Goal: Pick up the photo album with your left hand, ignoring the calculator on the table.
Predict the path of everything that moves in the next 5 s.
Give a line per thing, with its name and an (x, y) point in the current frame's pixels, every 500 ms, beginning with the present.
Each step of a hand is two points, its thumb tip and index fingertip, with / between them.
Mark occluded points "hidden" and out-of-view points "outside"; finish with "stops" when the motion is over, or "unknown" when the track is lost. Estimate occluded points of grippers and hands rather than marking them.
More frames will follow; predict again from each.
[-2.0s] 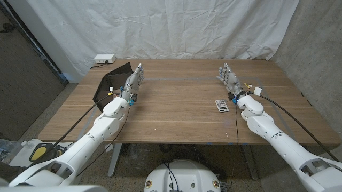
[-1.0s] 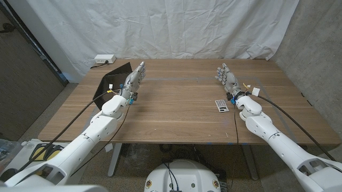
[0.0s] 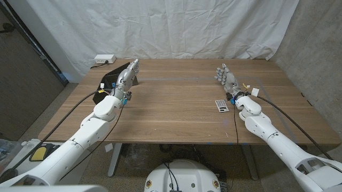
left robot hand: (137, 59)/(138, 63) (134, 58)/(133, 61) (132, 58)/(130, 58) (129, 58)/(125, 56) (126, 58)/(121, 56) (125, 58)/(118, 55) (122, 58)/(114, 54) (118, 58)/(110, 54) (116, 60)/(106, 54) (115, 60)/(103, 55) (115, 61)/(102, 53)

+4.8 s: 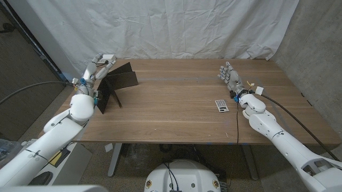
left robot hand: (115, 61)/(102, 54) (116, 61)/(102, 51) (117, 62)/(102, 49) (116, 64)/(101, 47) (116, 66)/(101, 48) (116, 68)/(102, 49) (116, 69)/(103, 50) (117, 71)/(104, 51) (118, 72)/(106, 52) stops

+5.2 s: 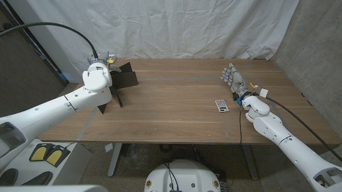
left robot hand: (121, 72)/(108, 52) (121, 73)/(110, 53) (122, 75)/(112, 55) (122, 76)/(113, 56) (122, 77)/(115, 56) (126, 77)/(119, 59) (128, 79)/(122, 61) (130, 81)/(124, 63) stops

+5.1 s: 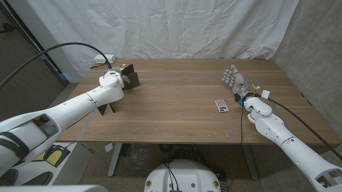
black photo album: (115, 87) (115, 87) (114, 87) (113, 88) (113, 88) (113, 87) (115, 85) (115, 83) (115, 80) (115, 76) (115, 72)
left robot hand: (129, 83)/(125, 65) (127, 82)/(125, 64) (126, 80)/(126, 63) (125, 79)/(124, 64) (123, 79)/(123, 64) (121, 78)/(120, 62) (120, 77)/(119, 61) (119, 75)/(117, 59) (118, 72)/(116, 56) (118, 68)/(115, 52) (117, 64)/(114, 48)

